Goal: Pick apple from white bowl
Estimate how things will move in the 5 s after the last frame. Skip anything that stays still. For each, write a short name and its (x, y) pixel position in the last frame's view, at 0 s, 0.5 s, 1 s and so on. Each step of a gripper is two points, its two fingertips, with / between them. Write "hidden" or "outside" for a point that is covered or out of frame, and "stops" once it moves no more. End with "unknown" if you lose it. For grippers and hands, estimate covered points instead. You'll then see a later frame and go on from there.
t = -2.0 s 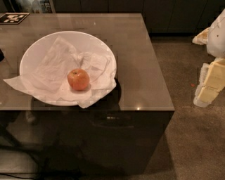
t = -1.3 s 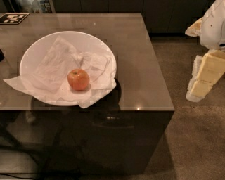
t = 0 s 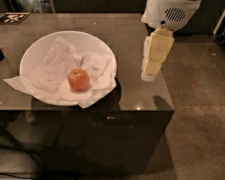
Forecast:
yellow-fingered robot gripper: (148, 79)/(143, 20) (125, 79)/(120, 30) (117, 79)/(114, 35) (113, 79)/(112, 37) (108, 79)/(108, 40) (101, 82)/(104, 39) (86, 86)/(92, 40) (85, 85)/(89, 41) (80, 85)/(84, 42) (77, 85)/(80, 45) (76, 88)/(79, 49)

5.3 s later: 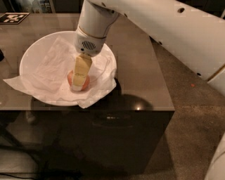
red apple: (78, 79) (78, 79) (78, 79) (74, 83) (72, 83) (72, 83) (72, 82) (71, 78) (72, 75) (67, 63) (59, 50)
yellow-fingered robot gripper: (76, 89)/(78, 51) (76, 93)/(79, 57) (77, 97)/(81, 62) (75, 97)/(79, 70) (74, 96)/(78, 74) (74, 95)/(78, 75) (74, 95)/(78, 74) (74, 91)/(78, 69) (75, 88)/(79, 65) (71, 78)/(75, 54) (66, 67)/(70, 39)

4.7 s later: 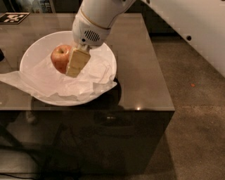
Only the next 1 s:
red apple: (65, 59) (55, 44) (44, 26)
yellow-fingered robot gripper: (70, 75)/(74, 50) (63, 62)/(67, 33) (53, 47)/(58, 15)

